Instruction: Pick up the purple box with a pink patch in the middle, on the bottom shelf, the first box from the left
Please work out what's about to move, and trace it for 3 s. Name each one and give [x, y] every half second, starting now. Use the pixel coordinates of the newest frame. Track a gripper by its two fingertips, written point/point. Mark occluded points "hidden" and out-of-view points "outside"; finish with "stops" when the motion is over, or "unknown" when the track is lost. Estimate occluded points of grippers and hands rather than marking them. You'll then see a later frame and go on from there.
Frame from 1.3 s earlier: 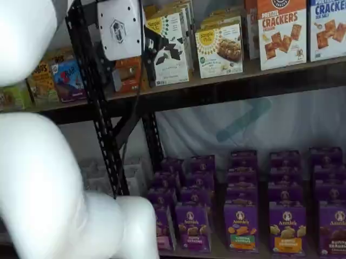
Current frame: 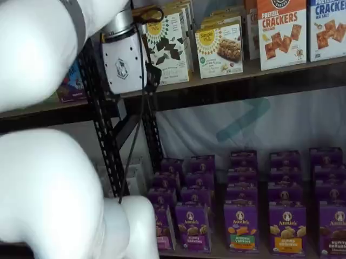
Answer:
gripper: [124, 114]/[153, 110] [130, 138]/[157, 135] [134, 164]/[160, 163] [135, 188]/[159, 189] [138, 205]/[161, 206] [140, 217]/[161, 217] [141, 220]/[161, 220]

